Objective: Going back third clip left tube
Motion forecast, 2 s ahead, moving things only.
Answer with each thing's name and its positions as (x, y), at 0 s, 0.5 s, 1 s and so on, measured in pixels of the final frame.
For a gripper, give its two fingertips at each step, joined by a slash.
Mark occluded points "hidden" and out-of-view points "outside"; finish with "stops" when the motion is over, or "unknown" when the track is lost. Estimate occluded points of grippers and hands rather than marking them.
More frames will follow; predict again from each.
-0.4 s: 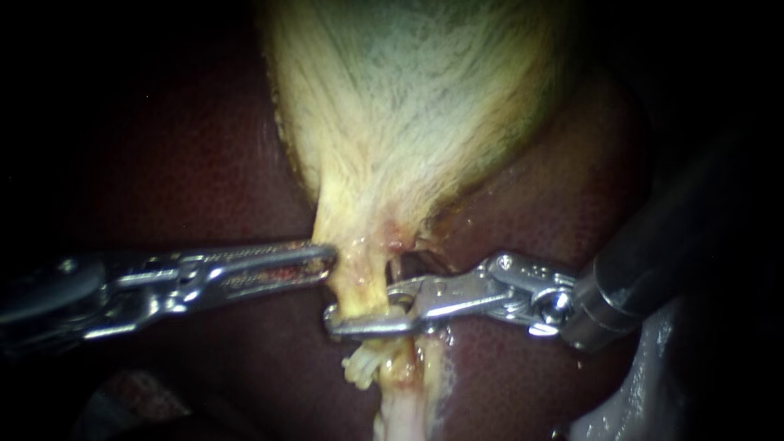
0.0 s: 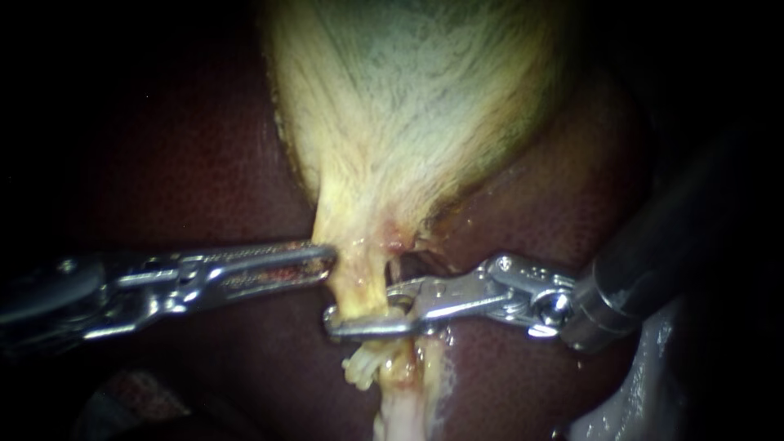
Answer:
left gripper: (336, 252)/(330, 271) (334, 254)/(328, 272) (331, 254)/(326, 272) (343, 249)/(338, 267) (355, 245)/(349, 263)
right gripper: (331, 312)/(330, 331) (316, 293)/(322, 356) (375, 284)/(382, 354) (415, 264)/(424, 336) (456, 243)/(466, 318)

